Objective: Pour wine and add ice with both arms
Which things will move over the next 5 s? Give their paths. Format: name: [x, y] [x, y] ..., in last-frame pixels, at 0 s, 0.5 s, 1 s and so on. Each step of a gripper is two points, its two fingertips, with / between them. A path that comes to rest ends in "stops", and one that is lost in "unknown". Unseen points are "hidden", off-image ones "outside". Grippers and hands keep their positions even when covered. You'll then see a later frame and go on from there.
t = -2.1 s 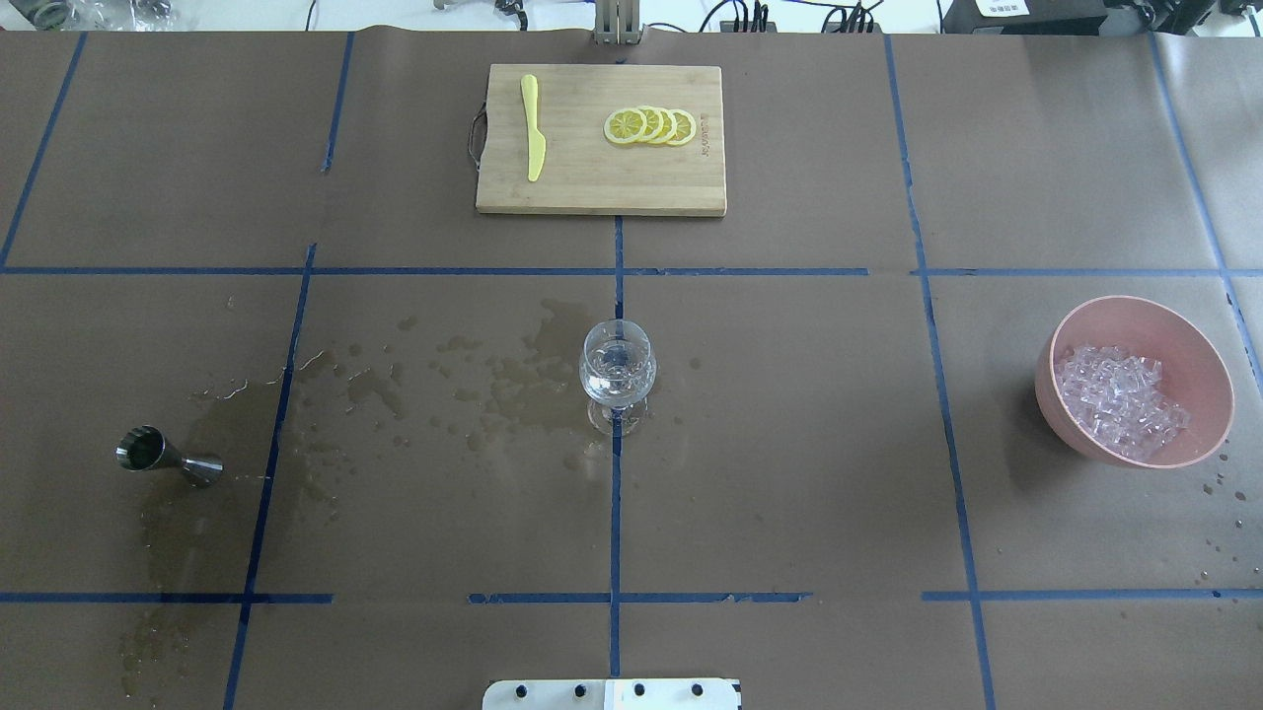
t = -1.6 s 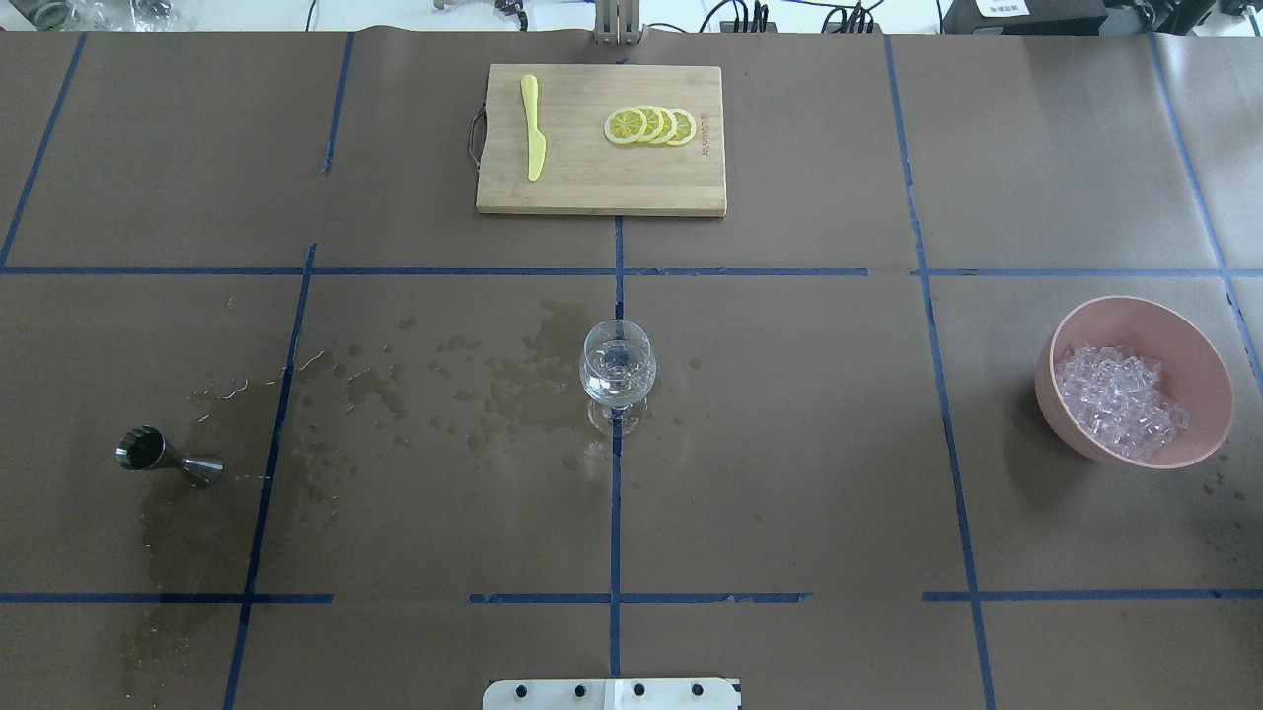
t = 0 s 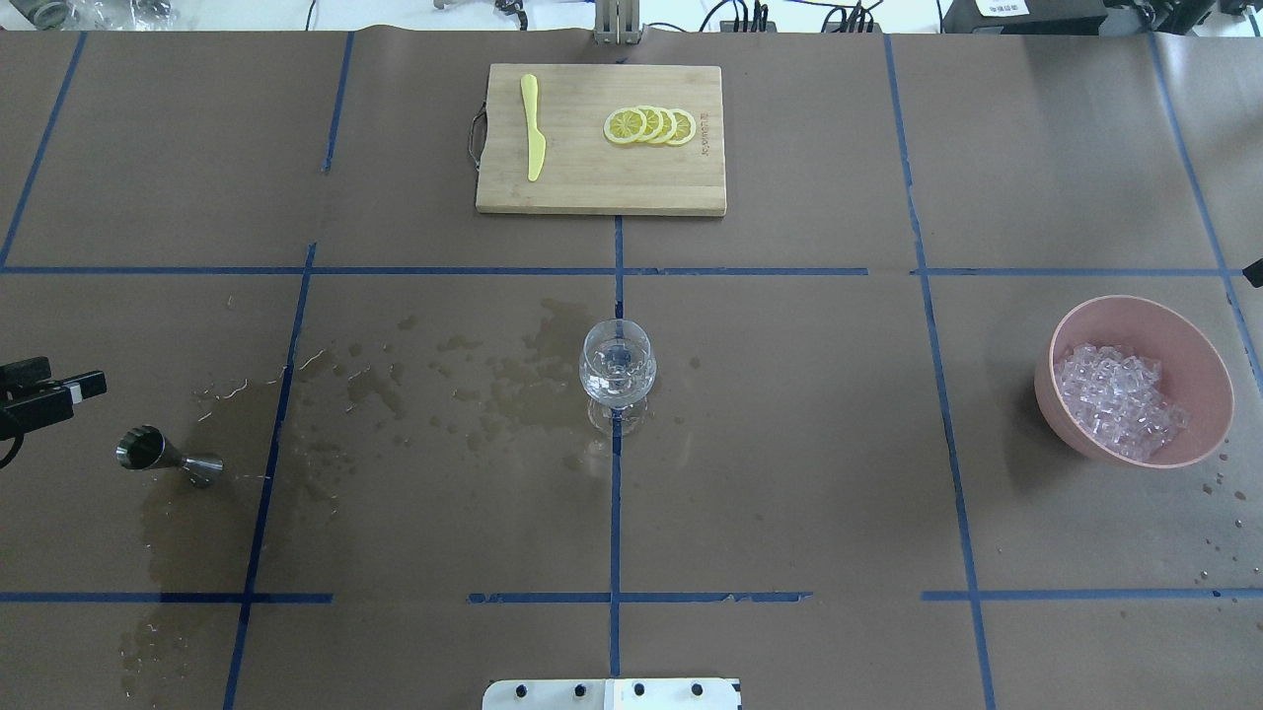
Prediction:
robot's left gripper: [44, 369]/[98, 384] [34, 385]/[94, 404] [53, 428]/[123, 449] [74, 451]/[143, 473] [114, 470]/[182, 492] [127, 466]/[198, 483] [141, 465]/[209, 480] [146, 458]/[208, 471] [141, 443]/[199, 454] [154, 443]/[200, 452] [179, 443]/[196, 447]

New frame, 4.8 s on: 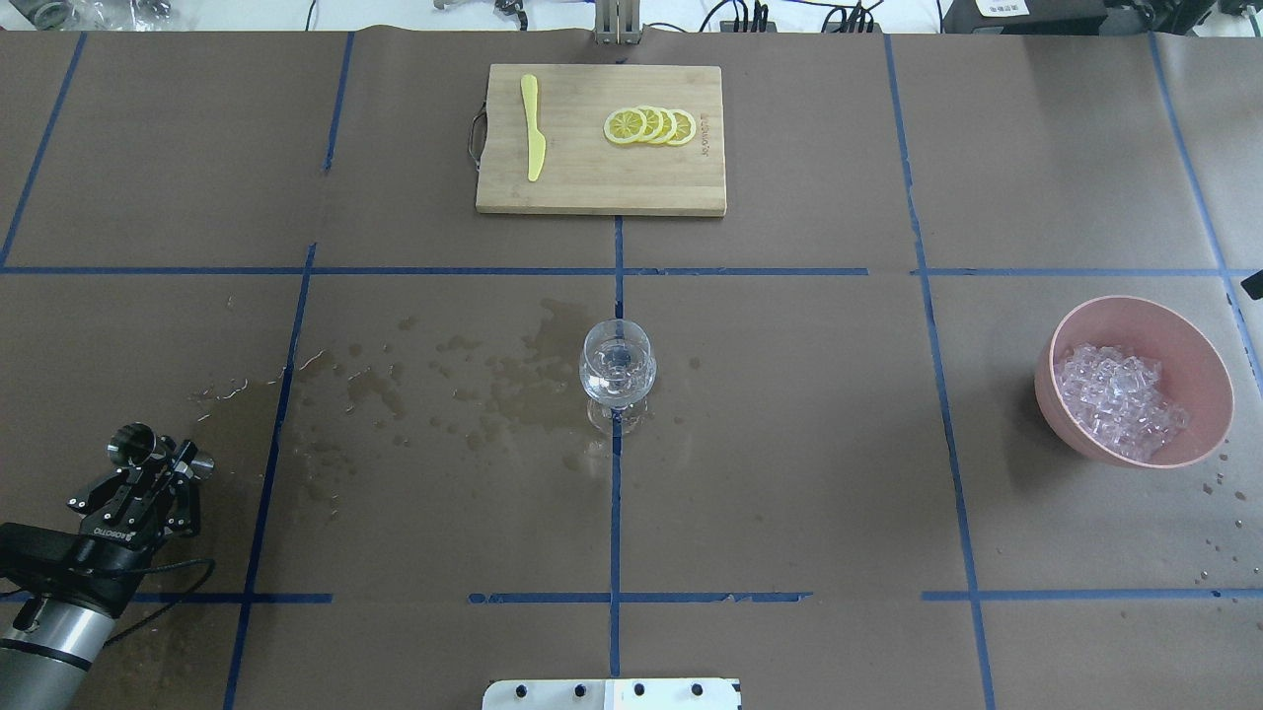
steel jigger: [160, 454] [179, 452] [267, 418] [366, 379] [458, 339] [522, 316] [553, 318] [556, 319] [558, 319] [552, 314] [551, 310]
robot's left gripper: [169, 443]/[193, 447] [191, 441]/[209, 444] [251, 423]/[269, 428] [385, 374]/[404, 380] [485, 321]/[505, 329] [498, 302]/[516, 313] [540, 301]/[554, 314] [551, 295]/[560, 310] [554, 293]/[559, 308] [552, 286]/[554, 301] [553, 283]/[551, 297]
robot's right gripper: [1238, 302]/outside [1235, 295]/outside [1228, 278]/outside [1232, 282]/outside stops

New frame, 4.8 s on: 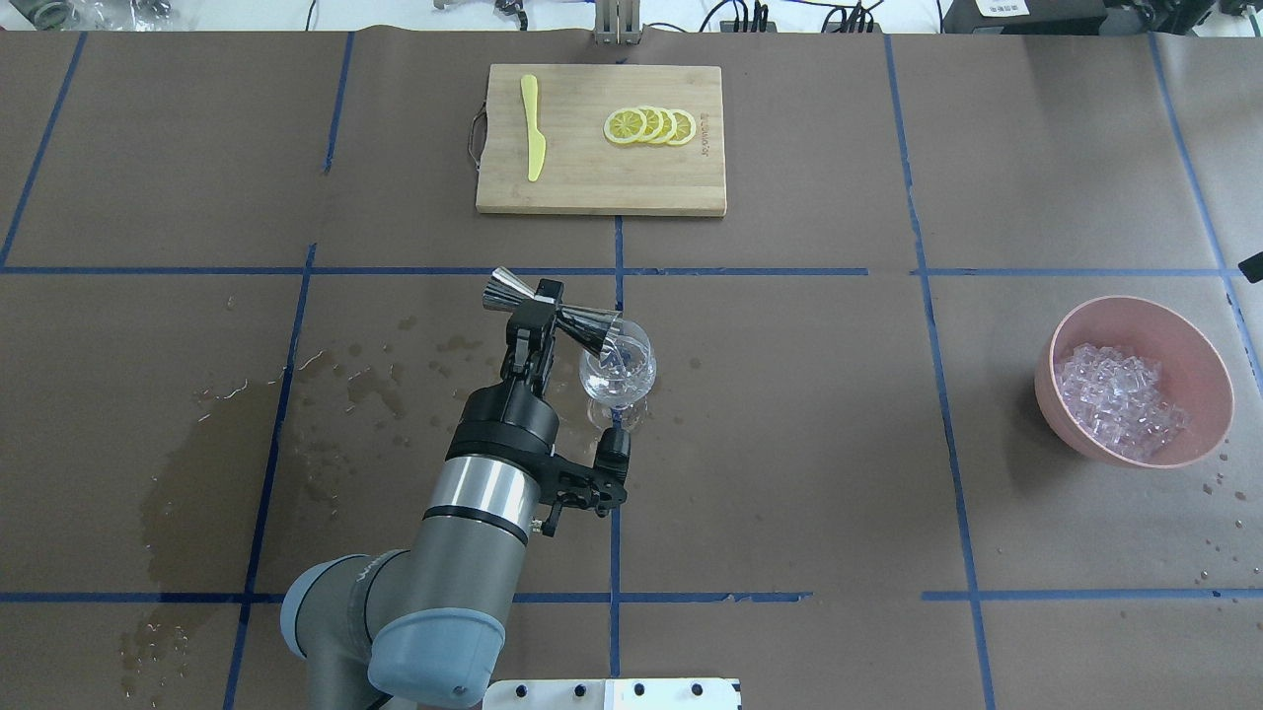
steel jigger: [551, 312] [546, 304] [516, 284] [362, 302] [151, 343] [141, 385] [155, 397] [178, 413] [182, 419] [186, 425] [187, 429]
robot's left gripper: [553, 285]/[552, 300] [552, 278]/[549, 292] [506, 257]/[512, 273] [362, 277]/[382, 289] [165, 329]/[186, 336] [158, 373]/[175, 380] [180, 392]/[196, 400] [196, 405]/[212, 412] [199, 413]/[214, 420] stops

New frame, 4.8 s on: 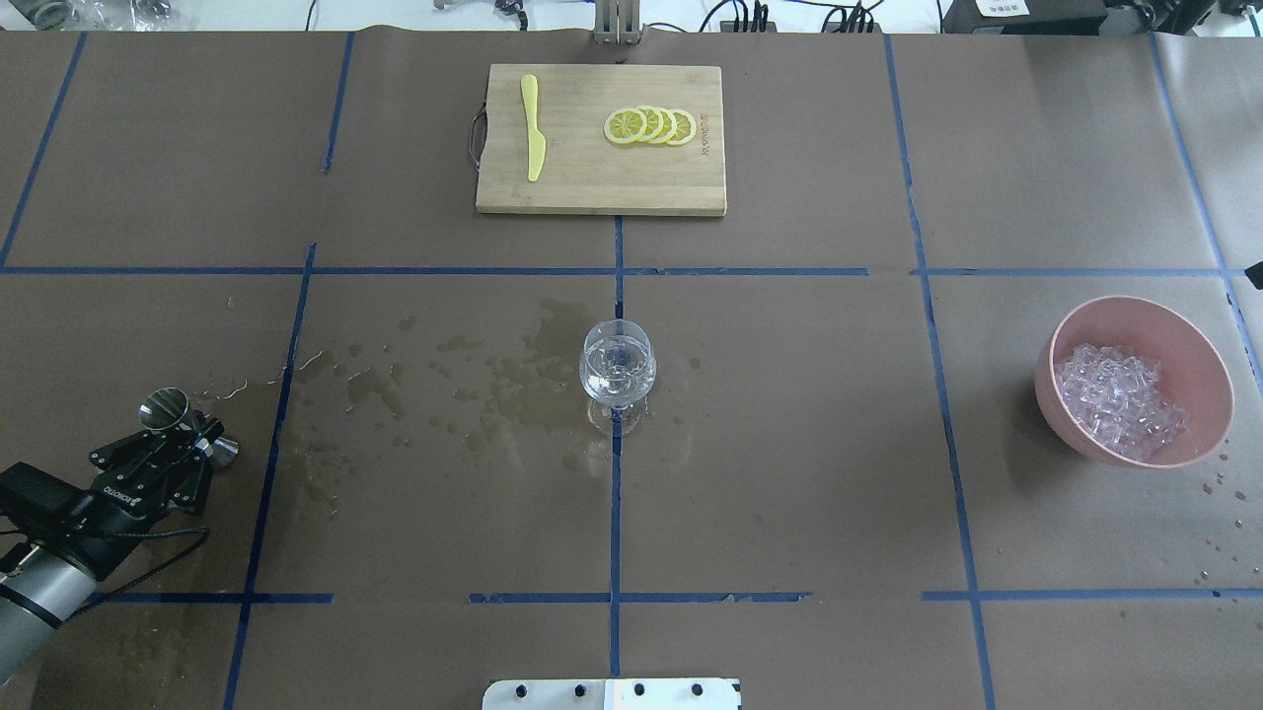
clear ice cube: [1119, 385] [1119, 385] [1119, 385] [1119, 385] [1119, 385] [1119, 385] [1119, 385] [1119, 385] [1119, 385] [1018, 354] [893, 316]
robot's left gripper: [204, 419]/[218, 426] [190, 419]/[230, 438] [169, 445]/[224, 480] [118, 500]/[164, 552] [30, 501]/[75, 551] outside/[9, 514] outside outside outside outside outside
robot's right gripper: [1241, 293]/outside [1241, 293]/outside [1241, 293]/outside [1234, 294]/outside [1175, 326]/[1244, 312] [1126, 374]/[1197, 362] [1096, 389]/[1166, 375] [1109, 399]/[1153, 390] [1112, 394]/[1133, 390] [1089, 335]/[1110, 330] [966, 268]/[988, 268]

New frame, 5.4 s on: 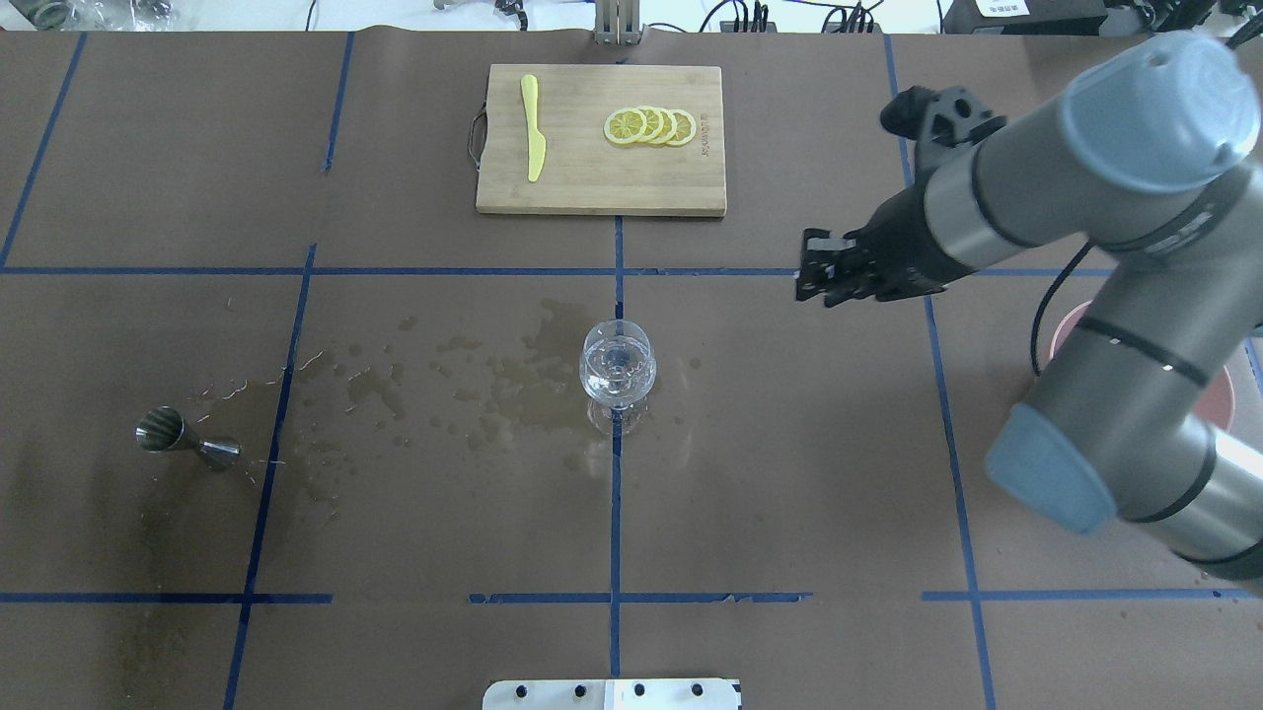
clear ice cube: [799, 288] [665, 338] [611, 367] stops
robot's right gripper: [792, 311]/[815, 315] [633, 381]/[658, 386] [602, 381]/[628, 386] [598, 375]/[630, 381] [640, 338]/[724, 357] [878, 275]/[961, 283] [1130, 234]/[1213, 223] outside outside outside outside

